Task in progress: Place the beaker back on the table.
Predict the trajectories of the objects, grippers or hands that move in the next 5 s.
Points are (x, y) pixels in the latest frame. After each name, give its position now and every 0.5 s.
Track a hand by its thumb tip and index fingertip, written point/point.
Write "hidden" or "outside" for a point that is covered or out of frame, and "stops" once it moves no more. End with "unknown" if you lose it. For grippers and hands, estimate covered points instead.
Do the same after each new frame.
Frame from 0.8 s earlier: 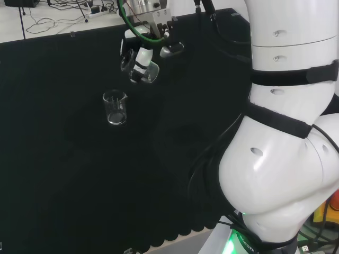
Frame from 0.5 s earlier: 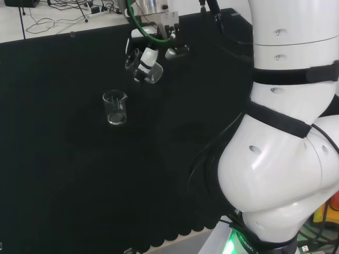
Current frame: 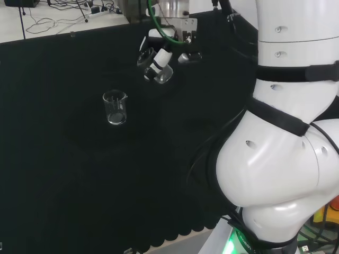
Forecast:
clear glass beaker: (155, 66) (161, 71) (167, 76) (171, 82) (172, 85) (172, 85) (173, 85) (174, 86) (175, 86) (177, 86) (179, 84)
white and black robot hand: (147, 78)/(141, 56) (153, 82)/(149, 61) (159, 86)/(156, 65) (162, 91)/(161, 70) (164, 93)/(163, 72) (164, 93)/(164, 72) (164, 93)/(164, 72) (165, 93)/(166, 73) (166, 94)/(167, 73) (168, 93)/(169, 73) (171, 90)/(170, 71)

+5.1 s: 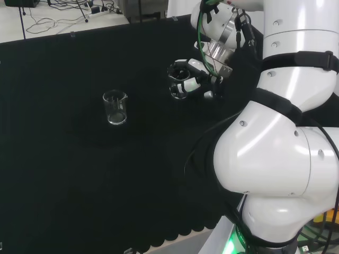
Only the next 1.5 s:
white and black robot hand: (172, 89)/(170, 71) (176, 88)/(173, 67) (177, 79)/(177, 52) (179, 71)/(179, 41)

